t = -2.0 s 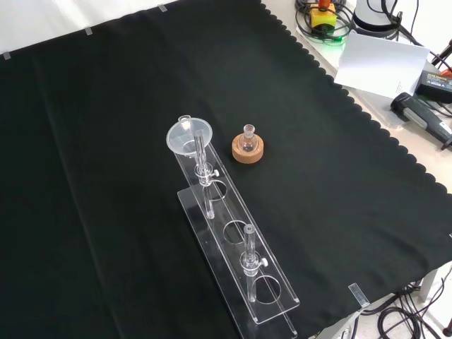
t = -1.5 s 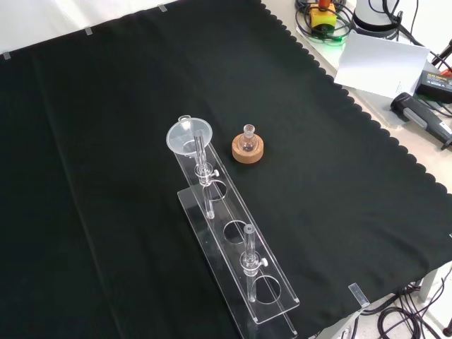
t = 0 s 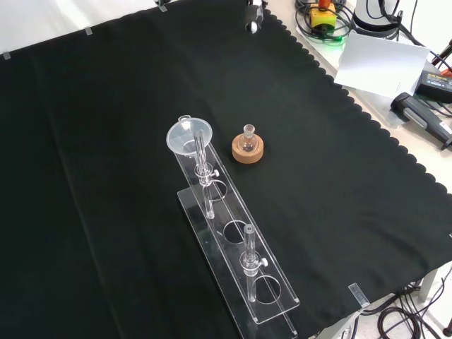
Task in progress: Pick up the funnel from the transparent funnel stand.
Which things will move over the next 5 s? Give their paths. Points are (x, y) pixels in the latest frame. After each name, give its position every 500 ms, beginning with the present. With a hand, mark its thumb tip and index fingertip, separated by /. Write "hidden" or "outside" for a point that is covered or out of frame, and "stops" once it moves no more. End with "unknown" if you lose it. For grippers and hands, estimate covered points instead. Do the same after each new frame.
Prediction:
white and black robot hand: (251, 34)/(162, 6) (246, 55)/(156, 34) (244, 78)/(155, 62) (243, 97)/(156, 86) (243, 115)/(158, 109) (240, 128)/(158, 124) (236, 132)/(154, 128) (232, 138)/(152, 136) (234, 143)/(155, 142) (233, 146)/(157, 146) (232, 147)/(156, 147)

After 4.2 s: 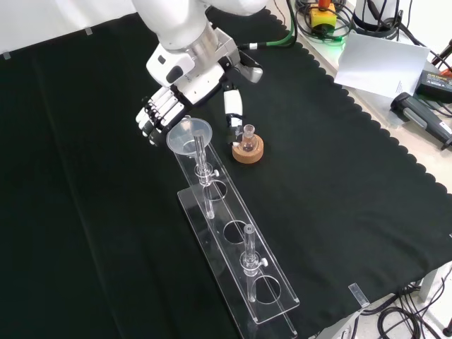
translucent plastic funnel: (190, 143) (190, 143) (190, 143) (190, 143) (190, 143) (192, 142) (195, 142) (199, 141) (200, 139) (203, 136) (205, 132)
white and black robot hand: (234, 145)/(157, 145) (233, 147)/(157, 147) (232, 147)/(156, 147) (232, 148)/(155, 148) (230, 149)/(155, 149) (227, 150)/(156, 150) (224, 150)/(161, 149) (224, 148)/(167, 147) (225, 147)/(169, 145) (230, 143)/(172, 141) (234, 139)/(175, 137)

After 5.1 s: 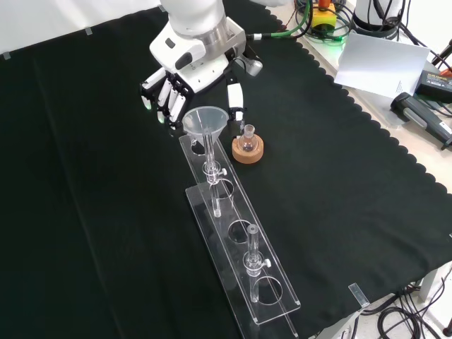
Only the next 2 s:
translucent plastic funnel: (206, 131) (205, 121) (204, 111) (203, 99) (207, 90)
white and black robot hand: (235, 138)/(175, 136) (235, 129)/(174, 127) (235, 119)/(173, 117) (234, 108)/(171, 105) (239, 99)/(174, 97)

